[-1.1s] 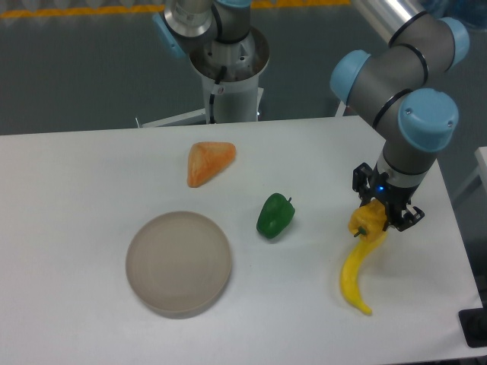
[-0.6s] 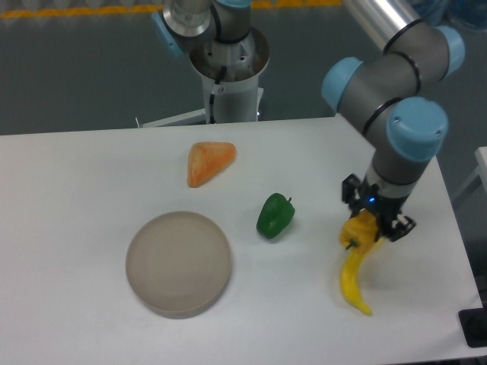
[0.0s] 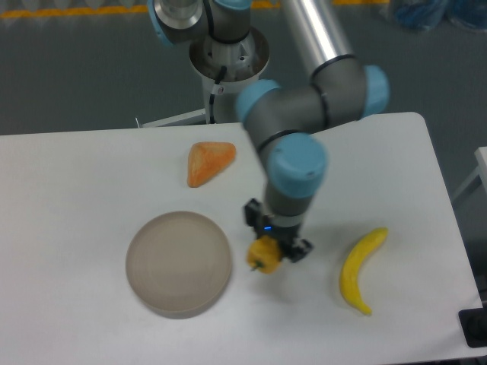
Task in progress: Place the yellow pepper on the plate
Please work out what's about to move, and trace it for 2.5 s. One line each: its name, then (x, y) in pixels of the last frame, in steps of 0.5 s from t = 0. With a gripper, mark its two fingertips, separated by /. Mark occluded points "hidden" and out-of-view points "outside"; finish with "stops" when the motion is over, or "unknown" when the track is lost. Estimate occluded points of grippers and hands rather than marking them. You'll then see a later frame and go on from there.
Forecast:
yellow pepper: (265, 253) (199, 252) (172, 249) (164, 244) stops
gripper: (268, 252)/(261, 246) (201, 252)/(192, 244) (192, 254)/(162, 226) (216, 255)/(182, 227) (314, 243)/(281, 213) (363, 237)/(335, 204)

